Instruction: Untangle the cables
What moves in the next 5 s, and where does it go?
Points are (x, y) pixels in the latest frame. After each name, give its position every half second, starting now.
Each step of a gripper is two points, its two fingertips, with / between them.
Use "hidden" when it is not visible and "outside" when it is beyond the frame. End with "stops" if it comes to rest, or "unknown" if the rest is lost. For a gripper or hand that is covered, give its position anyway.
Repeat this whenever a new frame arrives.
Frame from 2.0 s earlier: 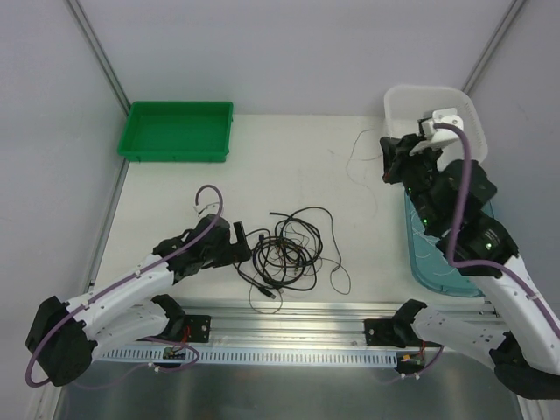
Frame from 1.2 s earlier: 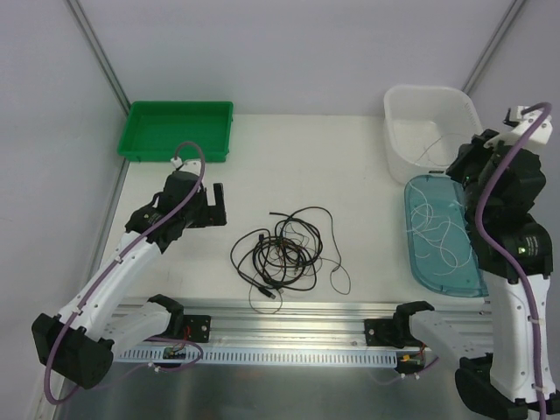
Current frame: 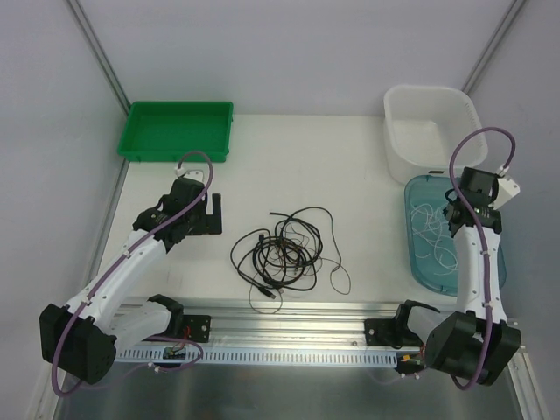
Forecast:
thin dark wire: (317, 265) (317, 265) (317, 265) (317, 265) (295, 254) (271, 241) (271, 241) (271, 241) (266, 230) (249, 191) (231, 160)
flat black cable: (308, 231) (308, 231) (308, 231) (308, 231) (299, 226) (289, 221) stops
black USB cable: (268, 258) (268, 258) (268, 258) (268, 258) (252, 244) (233, 229) stops
tangled bundle of black cables: (285, 255) (285, 255) (285, 255) (285, 254) (267, 240) (248, 227) stops
robot's left gripper: (185, 224)/(217, 224) (187, 226)/(219, 227) (222, 228)/(253, 233) (269, 240)/(298, 246) (266, 235)/(268, 235) (233, 217)/(258, 215) (227, 233)/(246, 229) (238, 234)/(240, 233) (245, 216)/(245, 216) (223, 140)/(224, 140) (191, 113)/(192, 113)
robot's right gripper: (460, 217)/(461, 218) (429, 214)/(453, 237) (379, 207)/(407, 216) (359, 228)/(386, 230) (353, 234)/(380, 236) (332, 246)/(359, 242) (314, 247)/(340, 240) stops

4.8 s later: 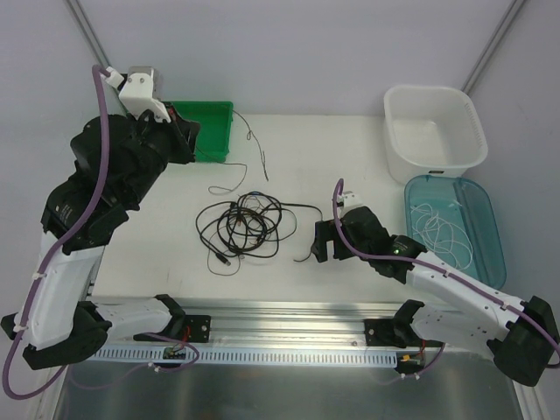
thin dark wire: (236, 158) (223, 163) (208, 141) (189, 111) (175, 126) (172, 133) stops
flat black cable: (289, 221) (289, 221) (289, 221) (289, 221) (289, 221) (289, 221) (289, 221) (289, 221) (287, 221) (295, 222) (322, 217)
robot's left gripper: (198, 122)/(199, 123) (196, 119)/(197, 119) (182, 96)/(183, 96) (162, 58)/(163, 58) (156, 102)/(165, 98) (159, 130)/(186, 116) (205, 209)/(234, 204) (215, 232)/(239, 233) (223, 236)/(235, 235) stops
robot's right gripper: (312, 248)/(339, 241) (309, 248)/(336, 241) (310, 258)/(336, 250) (311, 261)/(336, 252) (310, 263)/(335, 255) (309, 262)/(334, 253) (295, 253)/(321, 246) (286, 256)/(312, 249) (309, 233)/(326, 232) (321, 231)/(321, 231) (378, 200)/(378, 200)

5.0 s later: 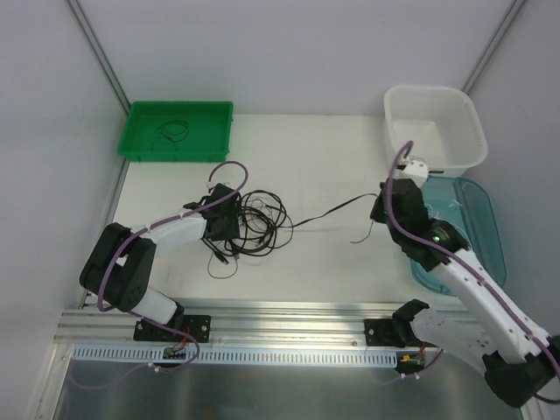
flat black cable: (322, 217) (360, 208) (331, 227) (329, 231) (328, 231) (328, 231) (328, 231) (328, 231) (328, 232) (327, 236) (354, 203)
robot's left gripper: (224, 237)/(234, 236) (221, 237)/(231, 236) (210, 234)/(237, 229) (207, 211)/(237, 209) (188, 213)/(221, 215) (183, 218)/(216, 220) stops
robot's right gripper: (379, 200)/(379, 200) (424, 159)/(424, 159) (354, 215)/(354, 215) (345, 230)/(347, 230) (341, 230)/(360, 228) (337, 226)/(356, 224) (334, 227)/(352, 223) (334, 224)/(347, 220) (334, 228)/(339, 226) (337, 230)/(337, 230) (367, 193)/(367, 193)

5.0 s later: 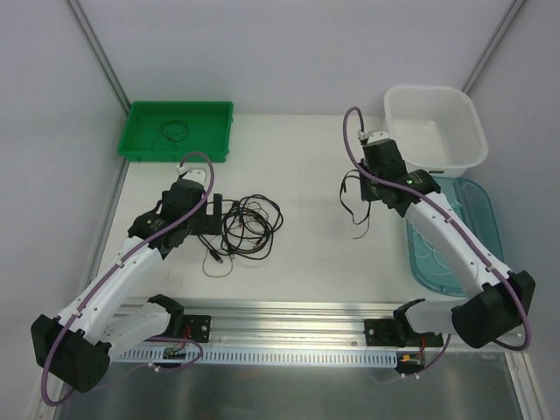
flat black cable: (356, 200) (407, 151) (415, 147) (422, 144) (429, 142) stops
black USB cable: (230, 229) (230, 229) (230, 229) (230, 229) (230, 229) (230, 229) (230, 229) (240, 228) (258, 226) (261, 227) (251, 216)
tangled bundle of black cables: (247, 228) (247, 228) (247, 228) (247, 228) (247, 228) (247, 228) (247, 228) (257, 227) (275, 222) (279, 222) (281, 208)
robot's left gripper: (183, 220)/(216, 222) (184, 220)/(217, 223) (188, 222)/(220, 225) (189, 224)/(221, 227) (188, 223)/(220, 226) (193, 227)/(224, 231) (193, 230)/(225, 234) (194, 231)/(225, 235) (200, 232)/(231, 233) (226, 229)/(239, 228) (209, 211)/(210, 210)
robot's right gripper: (369, 190)/(369, 190) (428, 139)/(428, 139) (468, 100)/(468, 100) (437, 103)/(461, 117) (353, 149)/(380, 158) (272, 231)/(297, 229) (252, 251)/(270, 251) (304, 232)/(304, 232) (322, 227)/(322, 227) (323, 230)/(323, 230) (347, 223)/(347, 223)

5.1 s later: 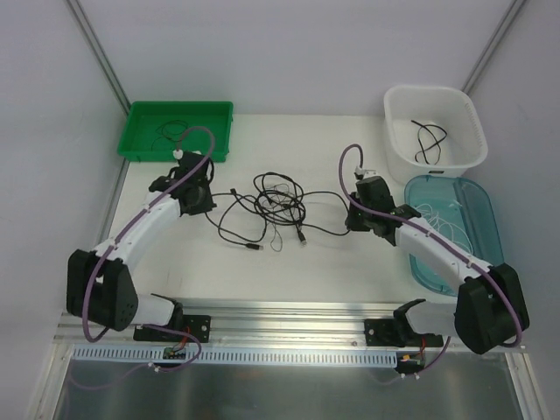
black USB cable: (249, 214) (238, 216) (223, 214) (225, 209) (226, 208) (225, 210) (222, 214) stops
tangled bundle of black cables: (282, 206) (277, 213) (271, 220) (265, 220) (264, 220) (264, 224) (265, 238) (265, 242) stops
robot's left gripper: (206, 209)/(207, 208) (183, 207)/(184, 207) (177, 206)/(178, 206) (193, 200)/(194, 199) (199, 199)/(200, 199) (199, 199)/(200, 199) (180, 204)/(181, 204) (177, 202)/(178, 201) stops
robot's right gripper: (348, 222)/(348, 222) (348, 211)/(348, 211) (348, 215)/(361, 216) (296, 223)/(314, 214) (243, 218)/(255, 208) (231, 215)/(231, 214) (251, 226)/(251, 226) (269, 238)/(281, 227) (292, 219)/(307, 214) (272, 229)/(285, 222) (266, 244)/(277, 239)

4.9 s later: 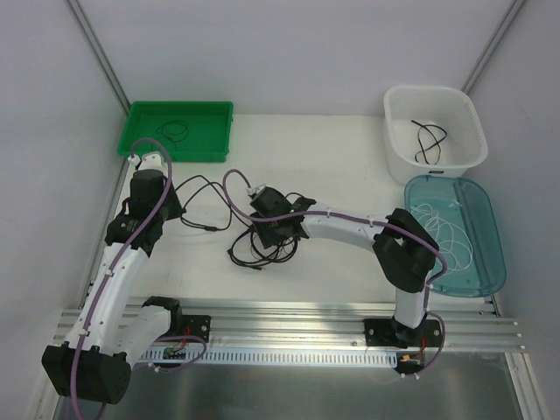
black USB cable: (220, 213) (224, 211) (234, 212) (246, 195) (247, 194) (248, 196) (251, 190) (247, 190) (242, 190) (226, 185) (180, 173)
tangled bundle of black cables: (265, 242) (274, 242) (301, 235) (323, 232) (329, 242) (328, 245) (328, 246) stops
robot's left gripper: (176, 201)/(177, 201) (175, 201)/(176, 201) (176, 206)/(177, 206) (186, 207)/(187, 207) (198, 206)/(201, 205) (204, 204)/(229, 202) (241, 211)/(261, 211) (260, 218)/(269, 217) (269, 221)/(270, 221) (234, 200)/(235, 200) (205, 199)/(206, 199)
robot's right gripper: (265, 243)/(276, 237) (283, 242)/(291, 240) (314, 225)/(317, 225) (312, 187)/(312, 187) (276, 197)/(276, 197) (262, 201)/(262, 201) (252, 189)/(252, 189) (255, 195)/(255, 195) (262, 199)/(266, 199) (313, 227)/(324, 226) (341, 232)/(352, 231)

